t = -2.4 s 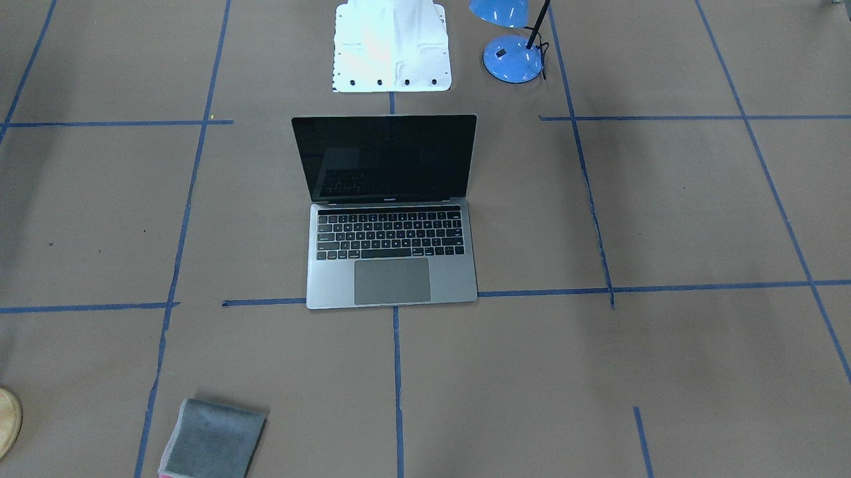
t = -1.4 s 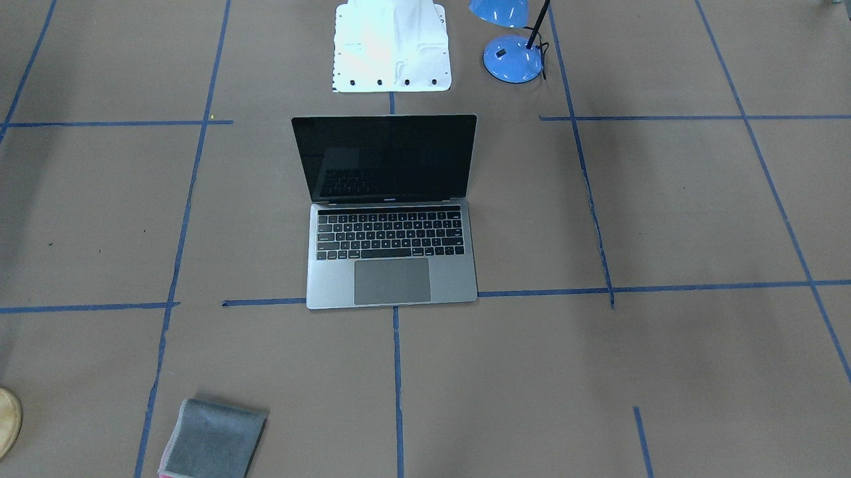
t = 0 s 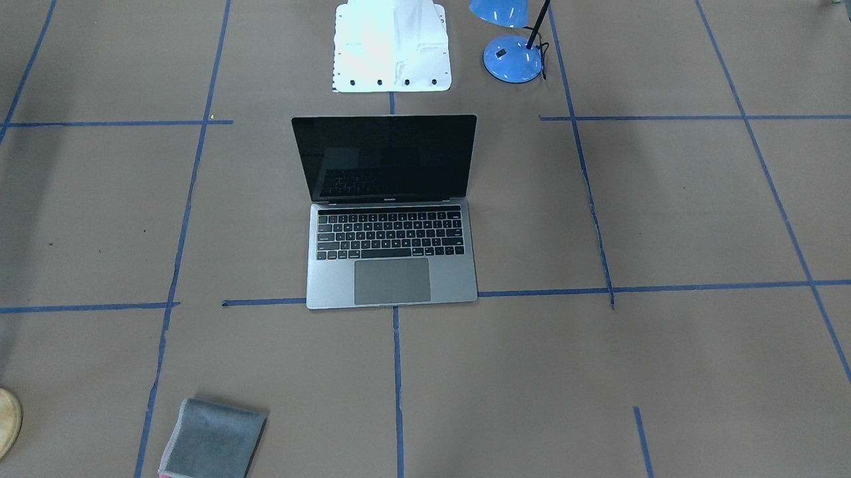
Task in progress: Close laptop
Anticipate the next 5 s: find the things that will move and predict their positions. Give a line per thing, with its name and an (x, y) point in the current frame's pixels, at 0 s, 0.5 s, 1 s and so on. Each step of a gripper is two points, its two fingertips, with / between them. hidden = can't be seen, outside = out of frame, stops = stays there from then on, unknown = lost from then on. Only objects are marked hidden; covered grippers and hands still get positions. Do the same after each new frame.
grey laptop: (388, 211) (388, 211) (388, 211) (388, 211) (388, 211) (388, 211) (388, 211) (388, 211) (389, 218) (390, 233) (391, 247)
robot's left gripper: outside (778, 146)/(727, 140) (621, 121)/(574, 117) (506, 79)/(473, 76) (445, 55)/(445, 55) (419, 60)/(418, 60) (410, 79)/(409, 79) (411, 101)/(410, 101) (426, 126)/(426, 126) (438, 155)/(437, 155) (441, 199)/(440, 199)
robot's right gripper: outside outside outside (134, 111)/(97, 120) (224, 98)/(220, 99) (284, 81)/(284, 81) (314, 92)/(314, 92) (330, 113)/(330, 113) (339, 136)/(339, 136) (334, 166)/(334, 166) (328, 188)/(328, 188)

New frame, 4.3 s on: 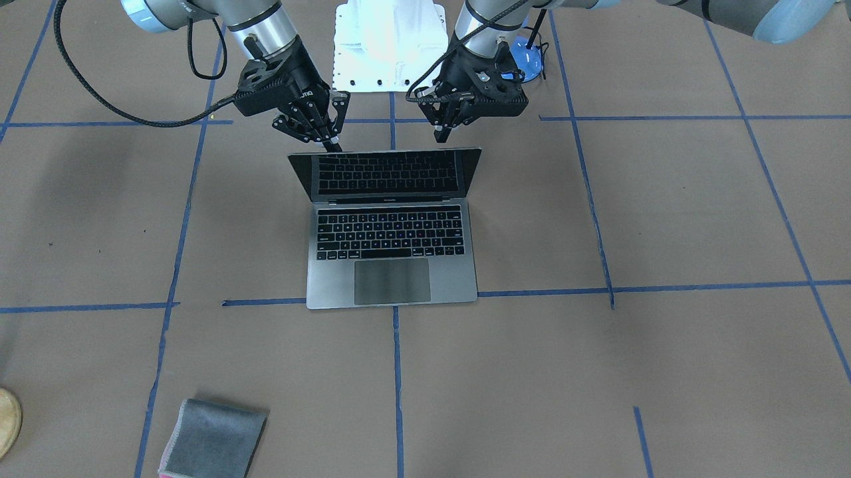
grey laptop: (390, 228) (390, 243) (391, 252) stops
robot's left gripper: (436, 144)/(435, 144) (438, 188)/(438, 188) (444, 216)/(444, 216) (440, 246)/(439, 246) (445, 270)/(445, 270) (450, 286)/(450, 286) (453, 287)/(452, 288) (525, 269)/(501, 272) (666, 259)/(619, 263) (819, 241)/(767, 238) outside
robot's right gripper: (338, 157)/(338, 157) (327, 182)/(327, 182) (334, 207)/(334, 207) (339, 240)/(339, 240) (335, 253)/(335, 253) (329, 250)/(329, 250) (317, 245)/(317, 245) (276, 229)/(248, 230) (175, 184)/(108, 189) (43, 167)/outside outside

